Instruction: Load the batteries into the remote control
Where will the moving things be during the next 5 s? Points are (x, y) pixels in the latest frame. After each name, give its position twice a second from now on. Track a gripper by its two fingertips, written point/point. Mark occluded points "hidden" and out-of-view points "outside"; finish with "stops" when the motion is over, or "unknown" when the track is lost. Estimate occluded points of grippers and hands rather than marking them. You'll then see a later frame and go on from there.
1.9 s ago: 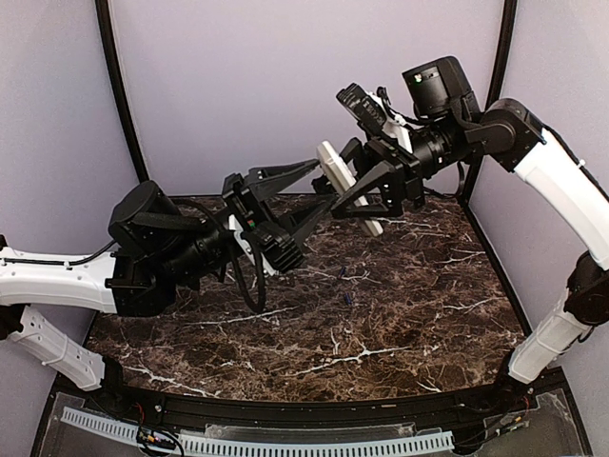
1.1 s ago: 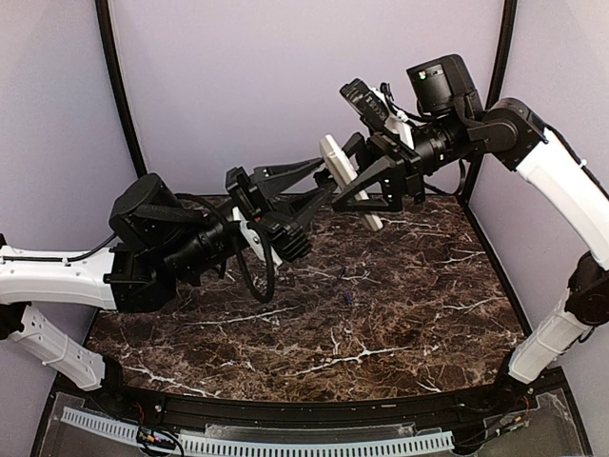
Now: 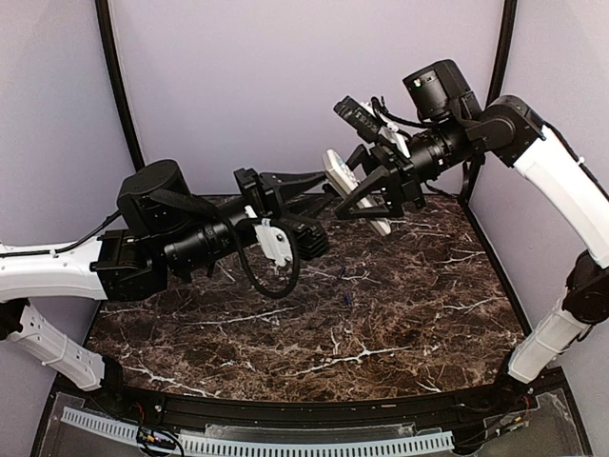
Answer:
grey-white remote control: (357, 193) (347, 223) (337, 253) (326, 270) (319, 277) (321, 231) (314, 223) (305, 216) (300, 212) (280, 226) (259, 280)
robot's left gripper: (330, 179)/(334, 197) (319, 199)/(323, 213) (314, 243)/(315, 254) (295, 261)/(298, 280) (275, 250)/(282, 269) (247, 190)/(265, 218) (275, 171)/(277, 211) (288, 175)/(296, 207) (295, 181)/(300, 203) (269, 187)/(280, 205) (271, 289)/(279, 308)
robot's right gripper: (335, 214)/(327, 195) (325, 229)/(322, 215) (319, 264)/(323, 256) (308, 282)/(313, 274) (302, 287)/(308, 279) (302, 242)/(302, 230) (286, 234)/(282, 214) (282, 230)/(277, 208) (282, 229)/(278, 206) (281, 243)/(283, 204) (334, 206)/(355, 182)

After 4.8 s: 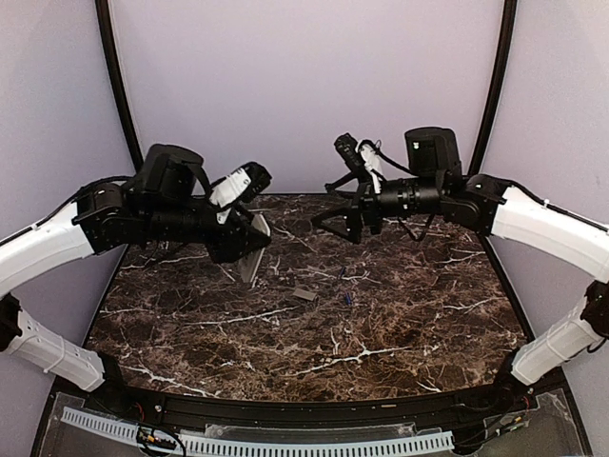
grey-white remote control: (254, 248) (270, 306) (287, 349) (290, 358) stops
robot's left gripper: (258, 225)/(270, 243) (308, 323)/(312, 342) (310, 348)/(312, 372) (322, 332)/(328, 367) (225, 225)/(255, 238) (189, 241)/(221, 240) stops
robot's right gripper: (313, 221)/(328, 191) (341, 210)/(364, 188) (343, 217)/(366, 194) (345, 214)/(370, 194) (358, 216)/(375, 214) (339, 277)/(351, 273) (339, 296)/(348, 293) (343, 298)/(349, 296) (344, 302)/(351, 299) (347, 304)/(353, 302) (350, 305)/(352, 304)

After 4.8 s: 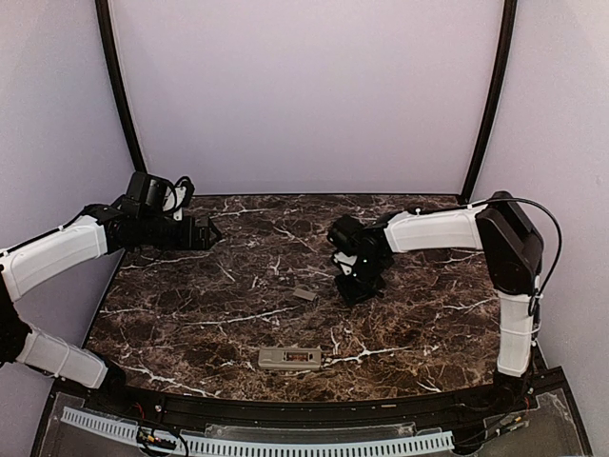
small blue battery: hidden hidden (332, 290) (295, 256) (273, 247) (268, 239) (263, 232) (243, 183) (247, 182) (248, 182) (269, 215)
robot's left gripper: (190, 238)/(220, 236) (190, 236)/(220, 234) (194, 225)/(219, 224) (239, 234)/(251, 231) (259, 236)/(268, 233) (268, 235)/(270, 235) (259, 225)/(259, 225) (232, 174)/(232, 174) (239, 175)/(239, 175) (241, 175)/(241, 175) (235, 183)/(241, 188)
robot's right gripper: (348, 305)/(353, 303) (349, 305)/(351, 304) (337, 296)/(339, 296) (294, 260)/(295, 258) (276, 254)/(277, 252) (276, 250)/(277, 248) (276, 252)/(285, 236) (264, 196)/(272, 191) (249, 179)/(251, 179) (249, 184)/(249, 184) (267, 188)/(267, 187)

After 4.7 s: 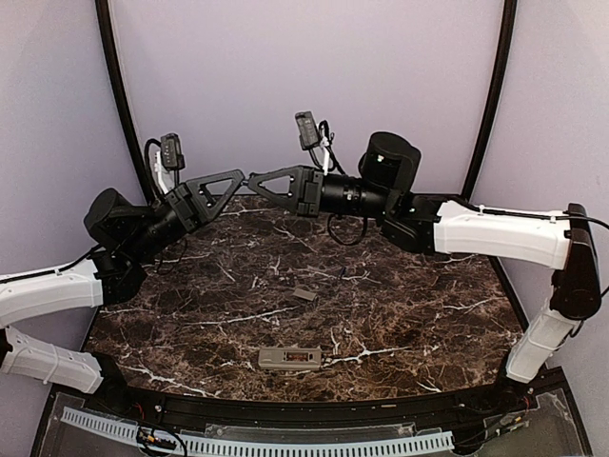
grey-white remote control: (290, 358) (290, 358) (290, 358) (290, 358) (290, 358) (290, 358) (298, 357) (306, 356) (333, 352) (344, 353) (342, 355)
small blue battery: (248, 182) (284, 239) (319, 291) (332, 318) (330, 326) (328, 328) (354, 312) (378, 303) (378, 300) (372, 295) (370, 300)
robot's left gripper: (241, 175)/(241, 175) (217, 176)/(232, 192) (240, 292)/(243, 334) (257, 327)/(251, 366) (271, 338)/(265, 376) (286, 345)/(284, 368) (293, 350)/(293, 369) (303, 349)/(302, 368) (334, 344)/(332, 364) (338, 343)/(335, 368) (321, 332)/(319, 366)
robot's right gripper: (249, 184)/(250, 184) (283, 198)/(284, 198) (330, 293)/(331, 293) (337, 316)/(339, 316) (338, 323)/(339, 323) (333, 327)/(334, 327) (354, 310)/(355, 310) (390, 296)/(391, 296) (381, 296)/(382, 296) (378, 294)/(380, 295) (374, 288)/(376, 288)

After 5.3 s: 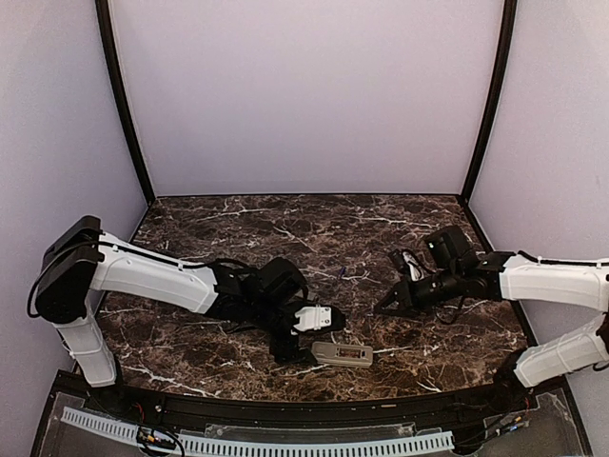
small blue battery: (371, 313) (362, 341) (354, 347) (350, 352) (348, 353) (346, 353) hidden hidden hidden hidden hidden
robot's left gripper: (315, 332)/(315, 363) (321, 343)/(320, 367) (321, 347)/(321, 367) (321, 348)/(322, 367) (321, 348)/(322, 368) (321, 345)/(323, 369) (330, 336)/(333, 364) (343, 352)/(344, 364) (337, 347)/(338, 358) (343, 350)/(344, 359) (342, 354)/(342, 359)
robot's right gripper: (377, 309)/(378, 309) (367, 339)/(368, 339) (359, 343)/(360, 343) (357, 349)/(358, 349) (351, 352)/(352, 352) stops

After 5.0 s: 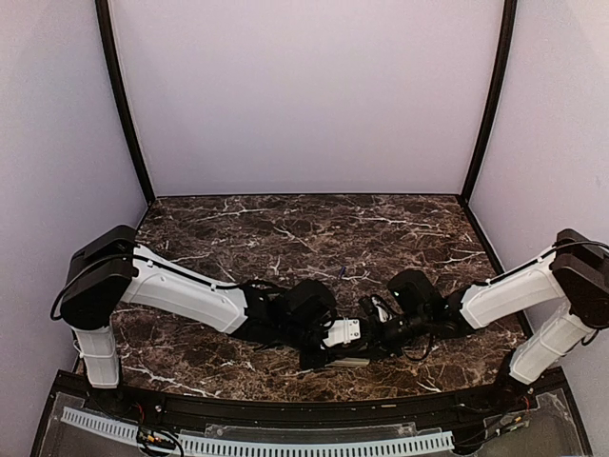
robot's left gripper: (342, 354)/(342, 359) (343, 359)/(343, 359) (343, 359)/(343, 359) (343, 359)/(343, 359) (345, 353)/(344, 360) (348, 343)/(349, 350) (345, 351)/(346, 358) (346, 354)/(346, 359) (351, 351)/(351, 356) (323, 267)/(333, 285) (257, 239)/(284, 252)
robot's right gripper: (347, 352)/(348, 353) (350, 352)/(354, 354) (354, 349)/(358, 350) (356, 352)/(357, 353) (355, 351)/(356, 352) (355, 352)/(355, 352) (355, 351)/(355, 351) (355, 349)/(356, 349) (362, 337)/(364, 337) (367, 274)/(378, 276) (339, 255)/(358, 256)

